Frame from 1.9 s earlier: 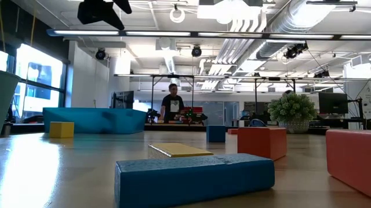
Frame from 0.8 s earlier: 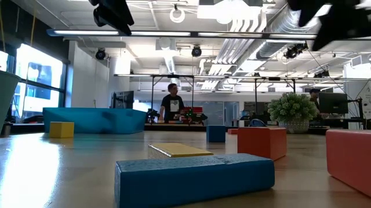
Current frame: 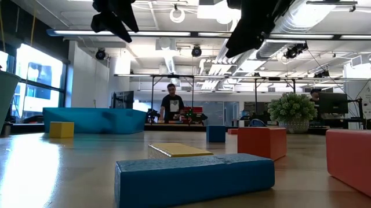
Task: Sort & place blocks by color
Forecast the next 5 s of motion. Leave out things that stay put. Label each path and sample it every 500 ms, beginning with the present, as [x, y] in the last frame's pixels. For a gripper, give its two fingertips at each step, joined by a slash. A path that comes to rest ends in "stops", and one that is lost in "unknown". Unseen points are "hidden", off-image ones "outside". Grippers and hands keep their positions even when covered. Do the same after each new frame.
small blue cube: [216, 133] [216, 133] [216, 133] [214, 126] [212, 118] [201, 79] [189, 48] [186, 42] [189, 48] stops
robot's left gripper: [131, 42]/[137, 33] [131, 42]/[137, 34] [132, 42]/[138, 33] [132, 42]/[138, 33] [132, 42]/[139, 33] [136, 44]/[147, 34] [154, 33]/[163, 19] [171, 43]/[182, 30] [180, 55]/[191, 42] [185, 57]/[196, 44] [188, 53]/[194, 46]
robot's right gripper: [226, 49]/[226, 57] [221, 68]/[218, 73] [223, 114]/[218, 115] [221, 136]/[215, 136] [217, 135]/[216, 135] [202, 81]/[201, 82] [183, 38]/[184, 39] [186, 46]/[187, 46] [188, 50]/[189, 51] stops

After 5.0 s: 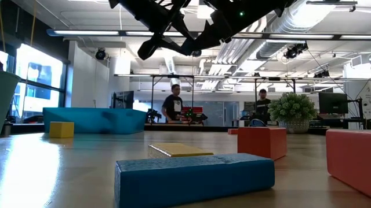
small blue cube: [189, 47] [173, 64] [137, 84] [120, 94] [107, 102] hidden hidden hidden hidden hidden hidden
red rectangular block: [262, 143] [262, 143] [262, 143] [262, 143] [262, 143] [262, 143] [262, 143] [262, 143] [262, 143] [260, 143] [224, 116]
robot's left gripper: [188, 53]/[194, 46] [172, 68]/[178, 64] [136, 87]/[141, 86] [113, 100]/[116, 100] [107, 104]/[111, 105] [106, 104]/[111, 105] [113, 103]/[120, 100] [111, 88]/[121, 82] [99, 82]/[110, 74] [101, 82]/[112, 75] [110, 86]/[120, 79]
robot's right gripper: [188, 50]/[189, 50] [187, 49]/[191, 50] [187, 51]/[193, 54] [186, 49]/[193, 58] [188, 38]/[191, 54] [223, 46]/[218, 64] [270, 50]/[244, 66] [296, 100]/[250, 100] [300, 145]/[251, 138] [283, 154]/[263, 150] [255, 142]/[241, 140]

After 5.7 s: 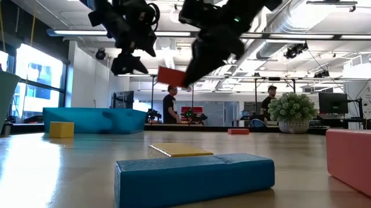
red rectangular block: [174, 77] [170, 69] [167, 61] [166, 58] [156, 65] [113, 54] [40, 33] hidden hidden hidden hidden
robot's left gripper: [147, 72]/[153, 57] [162, 64]/[168, 48] [162, 66]/[168, 51] [163, 64]/[167, 53] [161, 65]/[163, 58] [124, 57]/[126, 51] [34, 37]/[34, 27] outside outside outside outside
robot's right gripper: [183, 86]/[182, 85] [174, 73]/[176, 72] [173, 68]/[175, 66] [170, 64]/[173, 63] [166, 63]/[172, 61] [161, 61]/[168, 63] [156, 52]/[162, 61] [149, 28]/[154, 47] [146, 10]/[156, 37] outside/[168, 12] [160, 36]/[184, 58]

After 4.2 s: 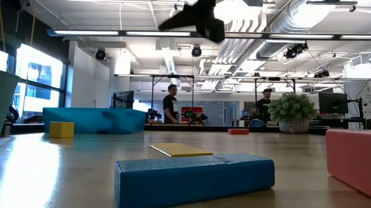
flat yellow block: [180, 155] [180, 155] [180, 155] [180, 155] [180, 155] [180, 155] [172, 156] [160, 157] [178, 157] [216, 153] [248, 131]
robot's right gripper: outside/[159, 27] [157, 8]/[175, 30] [163, 45]/[192, 69] outside/[163, 36] [126, 9]/[163, 45] [168, 112]/[208, 131] [157, 123]/[195, 138] [129, 165]/[176, 180] [168, 194]/[206, 197] [218, 161]/[233, 156] [233, 148]/[240, 144]

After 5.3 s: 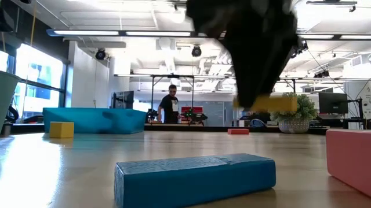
flat yellow block: [265, 104] [341, 47] hidden hidden hidden hidden hidden hidden hidden hidden hidden
robot's left gripper: outside outside [41, 75]/[37, 66] [131, 35]/[135, 7] [148, 40]/[155, 16] [157, 31]/[164, 5] [165, 22]/outside [153, 7]/outside [127, 17]/outside [115, 36]/[118, 13] [95, 52]/[99, 38]
robot's right gripper: [249, 110]/[255, 109] [319, 57]/[324, 56] outside outside outside outside outside outside outside outside outside/[285, 13]

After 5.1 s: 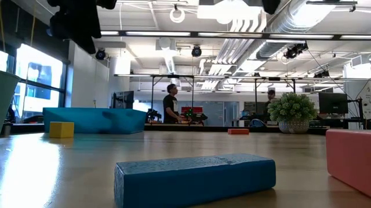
red rectangular block: [356, 161] [356, 161] [356, 161] [354, 161] [356, 166] [265, 96] [214, 58] [180, 34] [175, 29] [178, 30] [180, 30]
long blue block: [195, 180] [195, 180] [195, 180] [195, 180] [195, 180] [186, 179] stops
robot's left gripper: [93, 53]/[97, 40] [87, 53]/[90, 40] [87, 53]/[90, 40] [87, 53]/[90, 40] [86, 53]/[88, 39] [79, 52]/[79, 36] [101, 59]/[103, 44] [116, 66]/[121, 52] [131, 64]/[138, 51] [132, 68]/[142, 54] [147, 46]/[154, 25]
robot's right gripper: outside/[275, 11] outside/[290, 36] outside/[321, 112] outside/[329, 165] outside/[347, 182] [319, 139]/[288, 134] [197, 37]/[197, 43] [187, 44]/[190, 44] [191, 43]/[192, 42] [194, 41]/[194, 39] [191, 41]/[193, 39]

